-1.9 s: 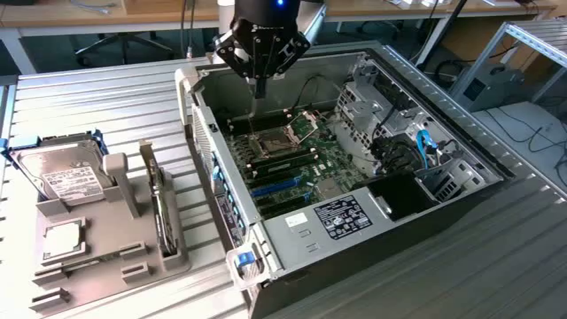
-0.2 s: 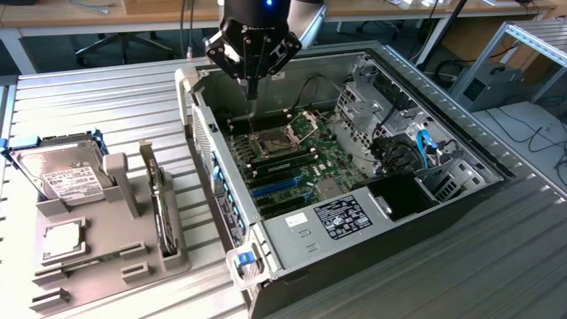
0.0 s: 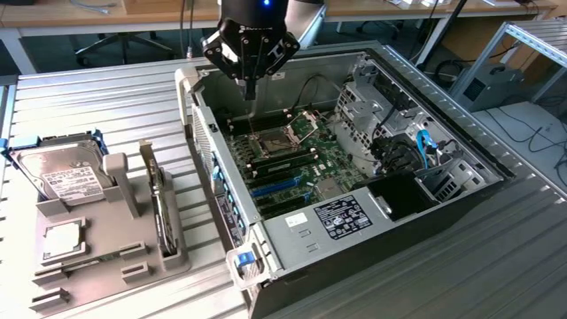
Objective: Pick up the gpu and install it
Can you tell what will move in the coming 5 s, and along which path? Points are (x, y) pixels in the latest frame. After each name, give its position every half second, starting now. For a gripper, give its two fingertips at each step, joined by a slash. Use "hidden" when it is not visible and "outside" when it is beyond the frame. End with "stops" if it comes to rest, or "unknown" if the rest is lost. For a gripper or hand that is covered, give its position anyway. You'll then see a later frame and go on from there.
gripper: (299, 93)/(299, 93) (297, 93)/(296, 93) (295, 93)/(294, 93) (293, 93)/(293, 93) (293, 93)/(292, 93) (292, 93)/(291, 93) (291, 94)/(291, 94) (289, 94)/(289, 94) (288, 94)/(287, 94) stops

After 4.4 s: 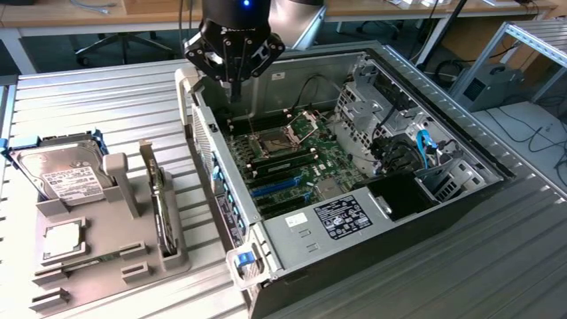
gripper: (287, 94)/(286, 94) (285, 94)/(284, 94) (283, 94)/(282, 94) (281, 95)/(280, 95) (279, 95)/(278, 95) (277, 95)/(277, 95) (276, 95)/(275, 95) stops

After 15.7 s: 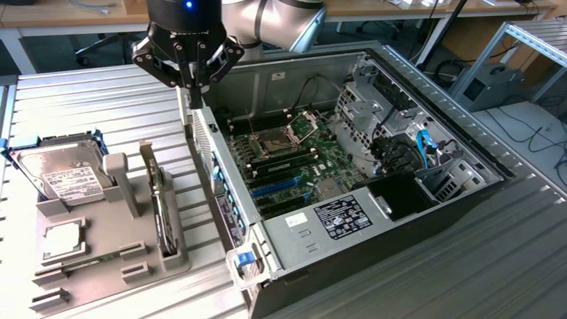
gripper: (252, 97)/(252, 97) (250, 97)/(250, 97) (248, 98)/(248, 98) (245, 98)/(245, 98) (244, 98)/(243, 98) (242, 98)/(241, 98) (240, 99)/(239, 99) (237, 99)/(237, 99) (233, 99)/(233, 99) (230, 100)/(229, 100) (226, 100)/(225, 100)

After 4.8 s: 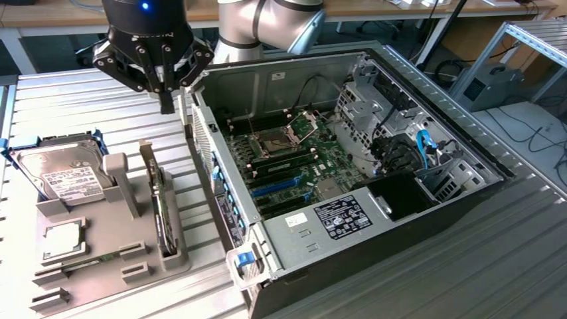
gripper: (227, 100)/(227, 100) (223, 100)/(222, 100) (218, 101)/(217, 101) (214, 101)/(213, 101) (213, 101)/(213, 101) (213, 102)/(213, 102) (213, 103)/(213, 103) (214, 105)/(213, 105) stops

